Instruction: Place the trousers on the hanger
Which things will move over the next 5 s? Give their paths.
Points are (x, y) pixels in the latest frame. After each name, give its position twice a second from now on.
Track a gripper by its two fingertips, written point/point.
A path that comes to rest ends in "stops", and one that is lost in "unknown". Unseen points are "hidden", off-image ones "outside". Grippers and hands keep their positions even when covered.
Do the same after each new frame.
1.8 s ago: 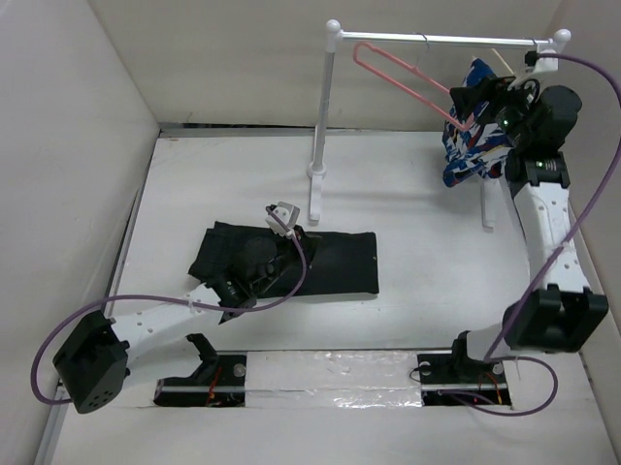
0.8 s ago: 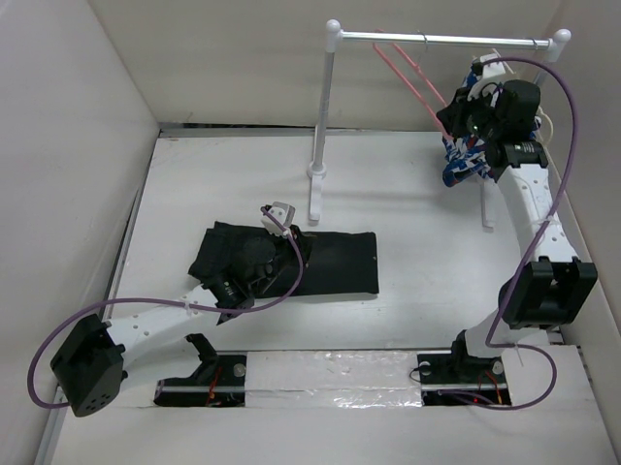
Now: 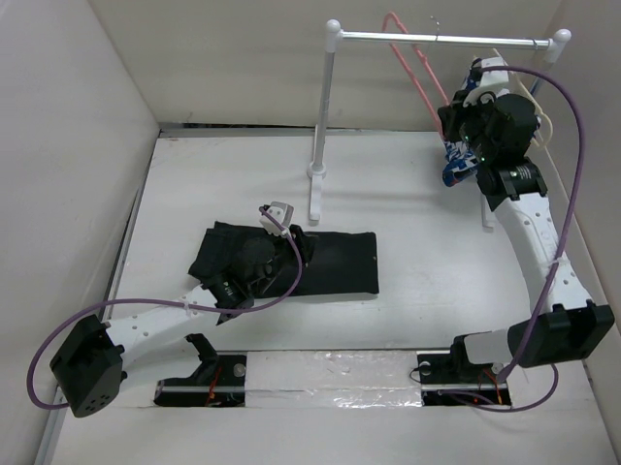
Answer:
pink hanger: (416, 75) (413, 163) (398, 225) (393, 238) (397, 245) (395, 253) (378, 259) (374, 263) (373, 264) (370, 263) (366, 262)
black trousers: (286, 261) (286, 261) (286, 261) (286, 261) (286, 261) (286, 261) (286, 261) (286, 261) (286, 261) (291, 258) (298, 255)
robot's left gripper: (308, 234)/(317, 236) (318, 242)/(327, 246) (380, 235)/(393, 238) (392, 244)/(406, 245) (408, 246)/(413, 246) (391, 263)/(393, 263) (377, 270)/(379, 269) (374, 274)/(376, 274) (373, 275)/(375, 274) (371, 274)/(373, 273) (357, 270)/(359, 269)
robot's right gripper: (441, 107)/(441, 107) (436, 189)/(436, 189) (411, 254)/(411, 254) (406, 262)/(406, 262) (403, 270)/(403, 270) (404, 260)/(415, 259) (389, 262)/(389, 262) (382, 257)/(382, 257) (371, 255)/(377, 254) (370, 253)/(370, 253) (389, 247)/(389, 247)

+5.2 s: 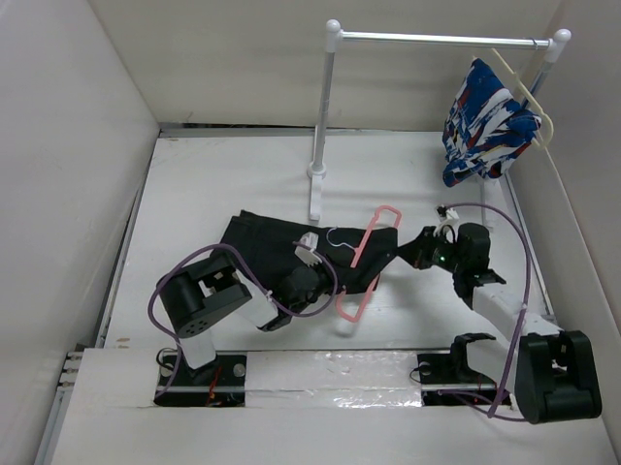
pink hanger: (367, 263) (368, 261) (369, 260) (362, 260) (361, 262) (358, 263) (343, 261) (344, 262) (347, 263) (339, 268) (341, 273)
black trousers: (303, 254) (308, 251) (314, 249) (319, 247) (315, 249) (314, 249) (313, 248) (323, 251) (333, 252) (325, 261) (324, 263)
robot's left gripper: (356, 270)/(358, 269) (382, 282)/(384, 282) (359, 270)/(361, 269) (350, 269)/(353, 268) (354, 273)/(356, 272) (352, 273)/(354, 272) (336, 270)/(338, 270) (331, 268)/(334, 268) (331, 271)/(334, 271) (327, 276)/(330, 275) (332, 285)/(336, 285)
robot's right gripper: (395, 248)/(395, 248) (388, 249)/(388, 249) (406, 247)/(406, 247) (417, 248)/(417, 248) (402, 266)/(414, 267) (388, 266)/(391, 267) (394, 257)/(394, 257) (413, 263)/(413, 263) (421, 259)/(421, 259) (414, 261)/(414, 261) (410, 261)/(410, 261)

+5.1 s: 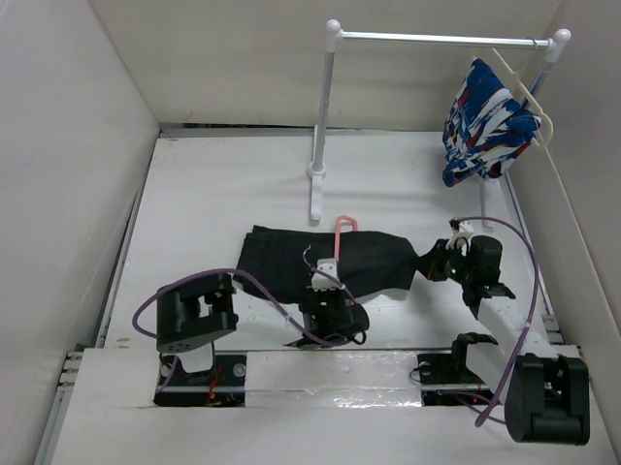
pink hanger: (342, 274) (342, 276) (343, 276) (345, 274) (342, 271) (351, 257) (340, 260) (342, 275) stops
black trousers: (325, 264) (325, 264) (325, 264) (325, 264) (326, 261) (342, 249) (336, 252) (333, 269) (328, 269) stops
robot's left gripper: (332, 285)/(338, 284) (315, 277)/(332, 275) (325, 276)/(335, 275) (337, 274)/(342, 274) (332, 270)/(335, 269) (339, 259)/(342, 259) (326, 258)/(329, 257) (334, 274)/(337, 274) (340, 267)/(343, 266) stops
robot's right gripper: (411, 261)/(411, 261) (411, 261)/(411, 261) (411, 261)/(411, 261) (411, 261)/(411, 261) (415, 253)/(415, 253) (427, 223)/(427, 223) (427, 254)/(427, 254) (424, 241)/(437, 240) (364, 286)/(370, 280) (328, 304)/(338, 297) (313, 319)/(323, 309)

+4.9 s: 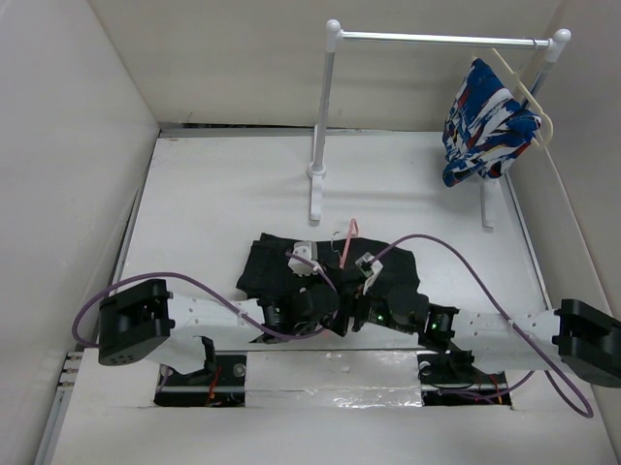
pink hanger: (342, 274) (339, 260) (356, 259) (357, 262) (356, 266) (356, 270) (355, 272) (345, 252) (337, 242) (329, 250) (338, 228)
black trousers: (327, 271) (328, 263) (341, 265) (343, 267) (343, 269) (343, 271) (342, 272) (325, 259) (316, 258) (307, 262) (322, 243)
robot's left gripper: (337, 268)/(341, 268) (336, 263)/(339, 263) (325, 260)/(338, 257) (340, 254)/(353, 255) (345, 245)/(348, 245) (343, 253)/(346, 253) (340, 253)/(343, 252) (334, 247)/(336, 247) (343, 224)/(347, 224) (346, 168)/(375, 174) (281, 143)/(310, 144)
robot's right gripper: (314, 317)/(324, 307) (322, 318)/(322, 318) (344, 314)/(344, 314) (345, 319)/(345, 318) (346, 317)/(353, 312) (337, 291)/(351, 286) (342, 291)/(354, 288) (339, 277)/(339, 277) (328, 268)/(329, 268) (329, 271)/(330, 271) (338, 250)/(338, 250)

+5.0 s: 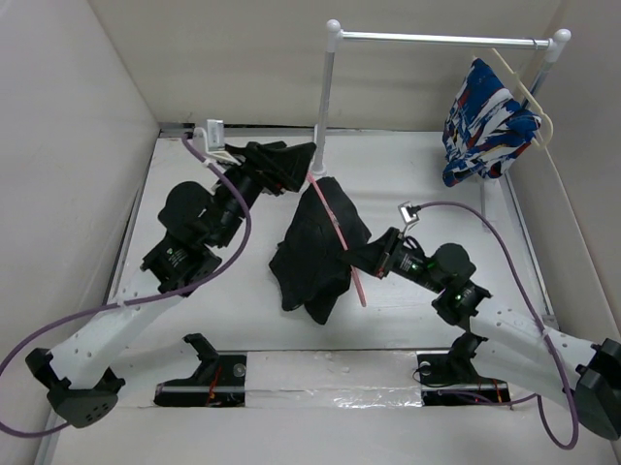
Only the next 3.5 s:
pink hanger: (336, 233) (367, 160) (398, 124) (389, 124) (397, 106) (406, 88) (409, 84) (406, 94)
black trousers: (319, 248) (361, 179) (395, 148) (381, 153) (388, 136) (395, 119) (396, 120) (388, 137)
robot's left gripper: (285, 142)/(315, 144) (279, 205)/(305, 203) (263, 223)/(287, 222) (261, 225)/(285, 226) (263, 226)/(287, 227) (263, 226)/(287, 227) (265, 228)/(289, 228) (266, 229)/(292, 230)
robot's right gripper: (338, 252)/(338, 252) (368, 186)/(368, 186) (392, 136)/(392, 137) (382, 133)/(382, 133) (403, 88)/(403, 89) (403, 84)/(403, 85) (404, 83)/(403, 88) (419, 92)/(423, 101)

